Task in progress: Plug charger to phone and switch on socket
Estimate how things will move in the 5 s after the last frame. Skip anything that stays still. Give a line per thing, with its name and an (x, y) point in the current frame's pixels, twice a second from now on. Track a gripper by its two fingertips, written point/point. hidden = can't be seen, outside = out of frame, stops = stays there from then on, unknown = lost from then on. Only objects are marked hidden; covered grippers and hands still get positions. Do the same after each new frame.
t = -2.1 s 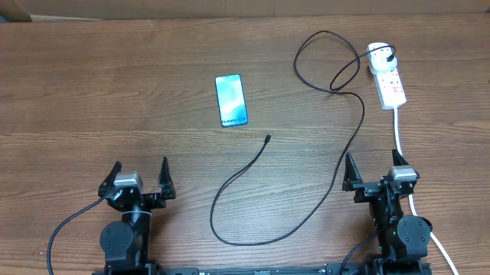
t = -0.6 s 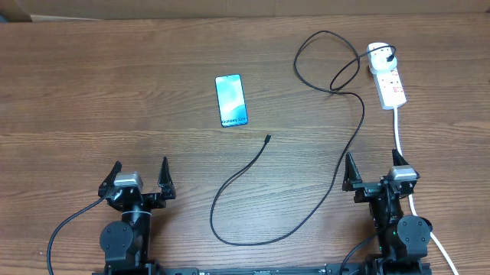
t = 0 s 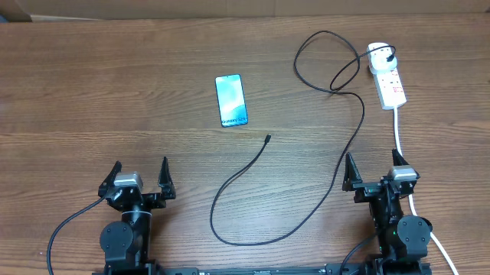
robot's left gripper: (122, 163)/(163, 160) (122, 163)/(163, 160) (130, 161)/(170, 160) (161, 153)/(183, 176) (147, 143)/(180, 149) (175, 117)/(212, 110) (186, 97)/(230, 87) (212, 98)/(248, 89) (218, 103)/(251, 95) (216, 107)/(248, 100) (217, 106)/(249, 99)

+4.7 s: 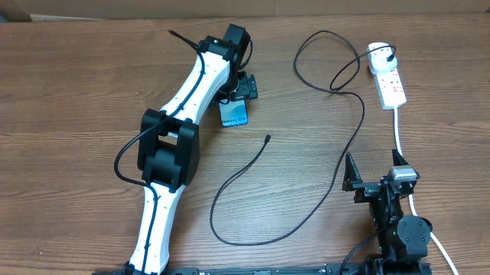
robot's left gripper: (217, 104)/(249, 97) (217, 106)/(248, 100) (215, 106)/(247, 100) (215, 106)/(247, 100) (215, 106)/(247, 99) (215, 106)/(246, 101) (215, 106)/(246, 100) (217, 106)/(244, 102) (220, 106)/(242, 102) (219, 108)/(243, 104) (220, 111)/(243, 107)

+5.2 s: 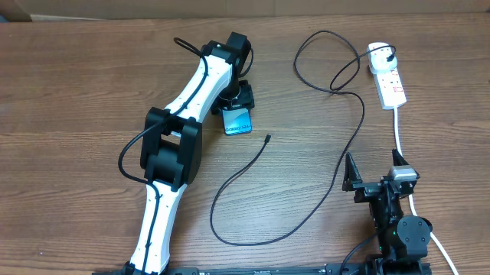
smartphone with blue screen: (235, 108) (245, 101) (259, 83) (252, 79) (246, 76) (246, 73) (248, 70) (249, 66) (240, 59) (233, 53) (235, 51)
robot's left gripper: (226, 114)/(248, 109) (238, 109)/(257, 97) (255, 94)/(263, 71) (260, 87)/(265, 62) (247, 88)/(253, 63) (243, 90)/(246, 63) (243, 81)/(245, 53) (251, 81)/(254, 51) (229, 71)/(234, 43) (232, 67)/(237, 38) (232, 65)/(237, 35)
robot's right gripper: (350, 155)/(392, 151) (350, 155)/(392, 151) (350, 155)/(392, 151) (350, 155)/(392, 151) (350, 155)/(392, 151) (350, 155)/(392, 151) (350, 155)/(392, 151) (350, 155)/(392, 151) (348, 155)/(390, 150) (300, 237)/(315, 190) (318, 229)/(343, 175)

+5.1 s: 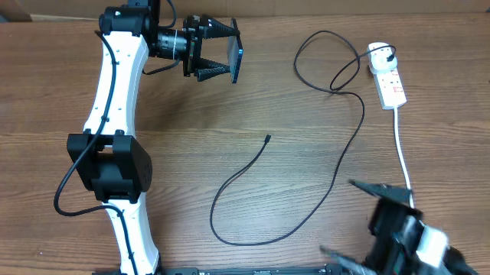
smartphone with blue screen: (235, 50) (235, 50) (236, 51) (238, 52) (251, 57) (259, 56) (260, 56) (260, 57) (259, 57) (264, 57) (265, 57)
robot's left gripper: (232, 65)/(237, 35) (233, 65)/(237, 35) (233, 65)/(237, 35) (235, 66)/(240, 36) (254, 72)/(263, 43) (255, 72)/(265, 43) (257, 71)/(265, 41) (258, 71)/(266, 41) (258, 71)/(267, 42) (264, 72)/(273, 43) (264, 72)/(273, 43)
robot's right gripper: (325, 242)/(352, 182) (340, 228)/(365, 162) (323, 134)/(338, 109) (283, 114)/(312, 118) (249, 87)/(291, 91) (255, 69)/(288, 76) (254, 64)/(281, 69) (257, 65)/(282, 69) (257, 64)/(279, 68) (260, 65)/(276, 68) (263, 68)/(276, 70)

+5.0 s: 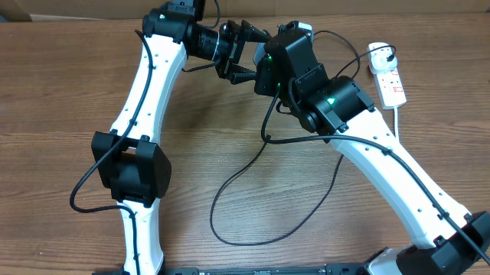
robot's left gripper: (264, 72)/(273, 43) (263, 72)/(273, 44) (263, 72)/(274, 43) (267, 73)/(278, 45) (267, 71)/(278, 44) (269, 72)/(280, 45) (268, 71)/(280, 44) (268, 71)/(280, 44) (265, 75)/(283, 39) (259, 66)/(278, 33) (219, 41)/(238, 14)
robot's right gripper: (263, 68)/(276, 70) (263, 68)/(274, 70) (264, 67)/(272, 68) (269, 68)/(276, 69) (272, 68)/(279, 69) (271, 71)/(276, 71) (271, 70)/(275, 71) (272, 69)/(275, 70) (274, 70)/(274, 70) (286, 67)/(286, 67) (320, 62)/(320, 62)

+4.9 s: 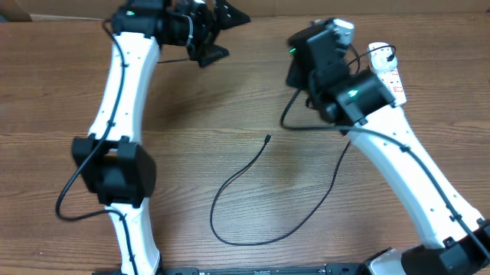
smartphone with blue screen: hidden (330, 49) (323, 52) (318, 54) (315, 48) (313, 44) (314, 16) (271, 14) (266, 8) (262, 5) (262, 5)
robot's left gripper: (229, 49)/(246, 20) (145, 48)/(187, 33) (144, 130)/(184, 120) (156, 164)/(199, 158) (134, 163)/(179, 139) (157, 105)/(184, 69) (227, 30)/outside (254, 19)/outside (256, 17)/outside (249, 13)/outside (249, 15)/outside
robot's right gripper: (312, 64)/(312, 64) (334, 55)/(334, 55) (334, 55)/(334, 55) (330, 62)/(330, 62) (326, 55)/(326, 55) (326, 54)/(326, 54) (326, 27)/(326, 28) (282, 24)/(282, 24) (271, 17)/(271, 17) stops

